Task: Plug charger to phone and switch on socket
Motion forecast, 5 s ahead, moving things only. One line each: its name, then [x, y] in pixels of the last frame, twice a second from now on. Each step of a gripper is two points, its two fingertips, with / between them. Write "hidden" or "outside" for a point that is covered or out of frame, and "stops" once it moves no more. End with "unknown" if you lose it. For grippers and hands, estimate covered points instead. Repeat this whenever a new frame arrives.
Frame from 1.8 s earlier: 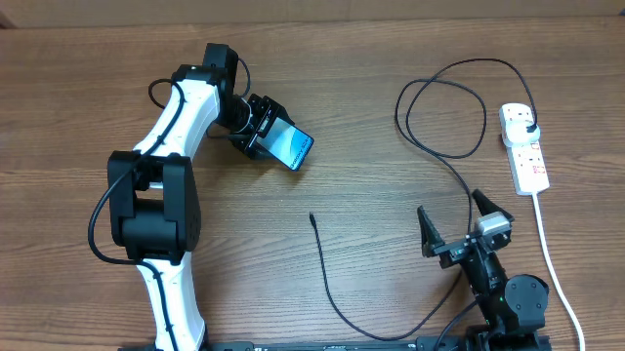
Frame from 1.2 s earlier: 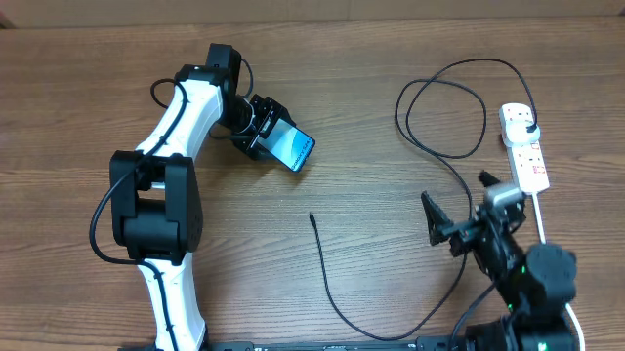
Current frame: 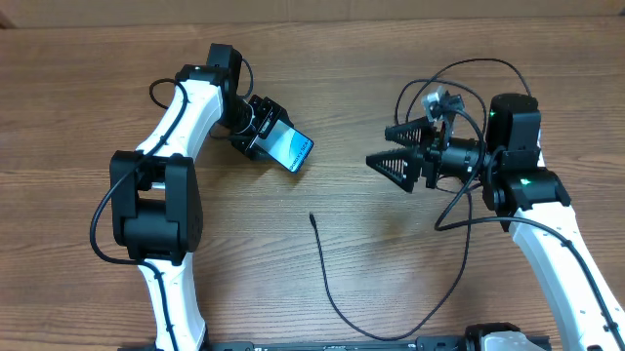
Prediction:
blue-screen smartphone: [285, 144] [286, 145] [294, 148] [303, 150] [313, 152] [326, 151] [340, 155] [345, 155] stops
robot's left gripper: [273, 154]/[291, 126] [273, 154]/[290, 126] [283, 157]/[301, 130] [293, 159]/[309, 130] [309, 164]/[323, 135] [323, 164]/[336, 134] [337, 168]/[351, 138] [339, 168]/[353, 137] stops
robot's right gripper: [370, 157]/[386, 133] [373, 130]/[396, 144] [348, 139]/[376, 145] [333, 146]/[365, 153] [329, 149]/[362, 157] [328, 151]/[360, 158] [331, 151]/[358, 157] [337, 152]/[355, 156] [341, 152]/[352, 155] [345, 153]/[352, 154] [350, 153]/[352, 154]

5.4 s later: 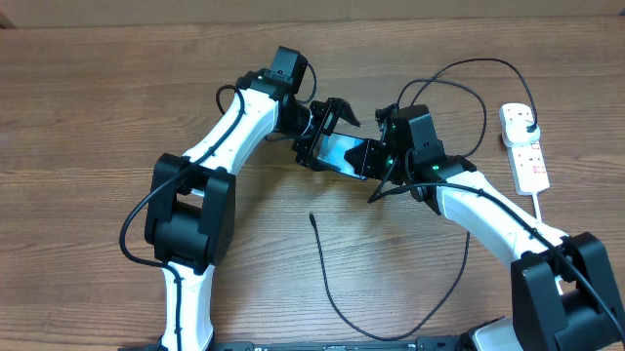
blue-screen smartphone: [345, 156] [347, 152] [367, 125] [349, 98] [333, 93] stops
robot's left gripper: [340, 167]/[359, 125] [331, 161]/[350, 118] [303, 133]/[322, 90] [293, 103]/[314, 59] [306, 99]/[330, 56] [311, 97]/[329, 61] [309, 95]/[322, 62] [311, 89]/[320, 67] [312, 84]/[318, 69] [316, 76]/[317, 71] [314, 79]/[315, 76]
robot's right gripper: [349, 156]/[350, 156] [352, 153]/[352, 153] [376, 125]/[377, 125] [359, 96]/[359, 96] [333, 93]/[333, 93] [332, 91]/[332, 91] [333, 85]/[333, 85] [332, 88]/[332, 88] [331, 89]/[331, 89] [332, 90]/[332, 90] [332, 80]/[326, 101]

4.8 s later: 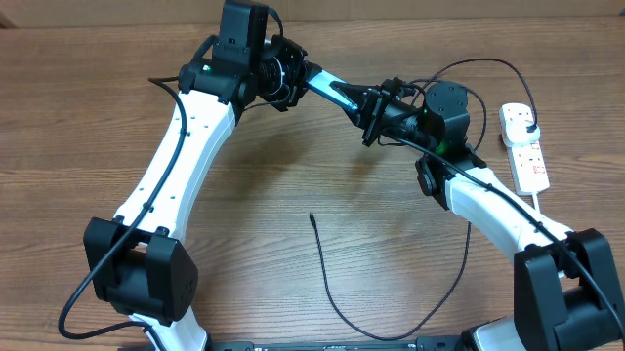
blue-screen smartphone: [331, 89] [330, 93] [283, 83] [271, 90] [259, 97] [251, 101] stops
robot's left gripper: [316, 75]/[317, 72] [311, 77]/[311, 76] [263, 70]/[263, 69] [254, 70]/[255, 69] [257, 79]/[257, 79] [252, 79]/[253, 79] stops
robot's right gripper: [332, 90]/[332, 90] [332, 70]/[321, 115] [334, 75]/[328, 118] [340, 101]/[351, 131] [320, 152]/[351, 163] [314, 176]/[359, 172] [309, 206]/[352, 197] [303, 220]/[341, 209] [306, 228]/[341, 217] [312, 240]/[344, 229] [310, 244]/[343, 232]

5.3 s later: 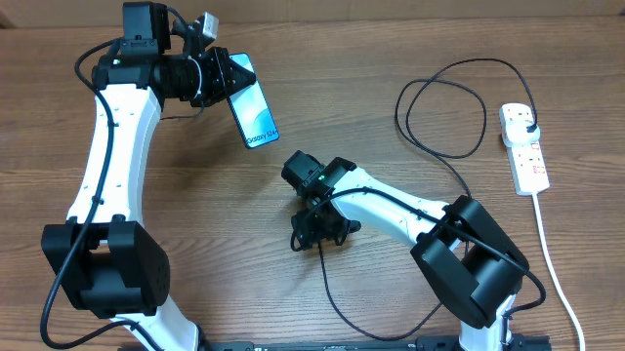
blue-screen smartphone: [250, 100] [249, 96] [243, 94] [242, 91] [240, 90] [238, 90] [239, 91] [234, 92] [227, 80] [222, 60] [222, 52]
robot's left gripper: [252, 79]/[252, 78] [248, 73]/[249, 73] [243, 72]/[244, 72] [241, 69]/[242, 68] [237, 67]/[237, 67] [237, 68]/[237, 68] [237, 69]/[237, 69] [233, 70]/[233, 70] [210, 68]/[210, 67] [217, 34]/[218, 34] [223, 25]/[223, 25]
robot's right gripper: [307, 243]/[338, 231] [303, 236]/[332, 226] [307, 234]/[328, 228] [308, 234]/[326, 229] [311, 233]/[321, 230] [314, 232]/[318, 231] [316, 232]/[317, 232] [314, 229]/[314, 229] [292, 193]/[292, 192] [274, 139]/[274, 139] [274, 138]/[274, 138]

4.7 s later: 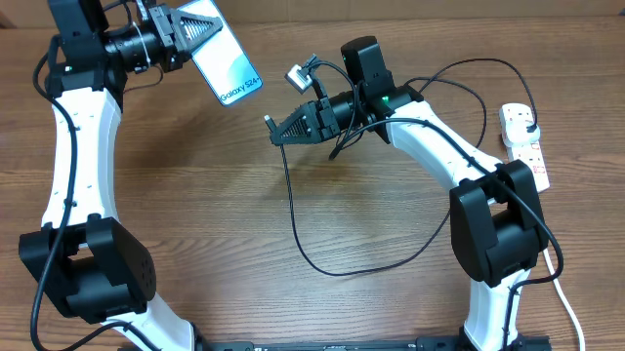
blue-screen smartphone: [220, 53] [222, 55] [228, 58] [236, 58] [240, 59] [243, 59] [243, 59] [243, 59] [243, 59] [253, 59] [253, 59]
robot's left gripper: [220, 24]/[220, 23] [223, 31]/[223, 31] [224, 31]/[225, 30] [241, 33]/[241, 33] [247, 34]/[247, 33] [247, 33]/[247, 33] [247, 33]/[247, 33] [247, 33]/[247, 33] [247, 33]/[247, 33] [257, 33]/[257, 33] [257, 34]/[257, 33]

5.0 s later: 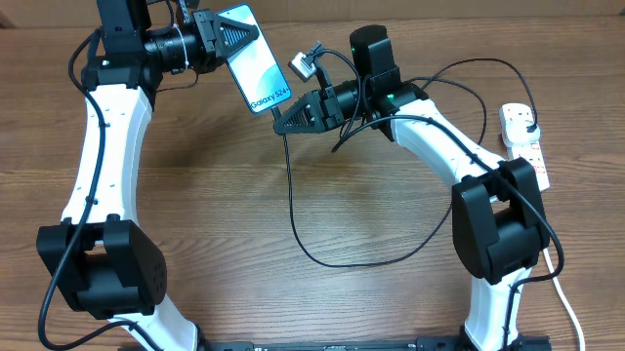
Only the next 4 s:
blue-screen smartphone: [253, 59] [263, 64] [244, 69] [229, 75] [242, 86] [287, 107] [297, 137] [310, 146] [311, 149]
black charger cable plug: [276, 113] [282, 119] [265, 123] [253, 128] [262, 139] [298, 159] [305, 178] [316, 186] [317, 189]
robot's left gripper: [257, 34]/[257, 33] [265, 37]/[265, 37] [229, 46]/[229, 46] [229, 49]/[229, 48] [245, 64]/[246, 63] [291, 88]/[291, 88] [302, 122]/[302, 122] [317, 131]/[317, 131] [318, 133]/[318, 133]
robot's right gripper: [277, 128]/[277, 128] [279, 128]/[274, 127] [298, 110]/[294, 111] [312, 110]/[332, 123] [328, 114]/[357, 126] [338, 113]/[370, 127] [344, 112]/[379, 125] stops

